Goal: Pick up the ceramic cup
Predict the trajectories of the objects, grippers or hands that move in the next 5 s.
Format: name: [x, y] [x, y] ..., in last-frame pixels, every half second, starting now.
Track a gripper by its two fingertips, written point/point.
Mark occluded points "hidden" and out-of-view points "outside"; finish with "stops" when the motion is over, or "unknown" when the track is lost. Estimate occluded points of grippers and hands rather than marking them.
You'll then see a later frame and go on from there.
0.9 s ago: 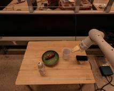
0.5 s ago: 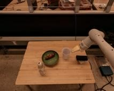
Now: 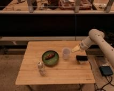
translucent white cup: [66, 53] [66, 53] [66, 53] [66, 53] [66, 53] [66, 53] [66, 53] [66, 53] [66, 53] [66, 53] [69, 48]
robot's right gripper: [80, 52]/[72, 53] [80, 52]/[72, 53] [80, 52]/[72, 53] [81, 51]/[72, 52] [77, 45]/[67, 45] [76, 44]/[65, 44] [78, 49]/[67, 48] [76, 52]/[66, 51] [72, 55]/[66, 54] [69, 54]/[68, 54] [72, 49]/[72, 49]

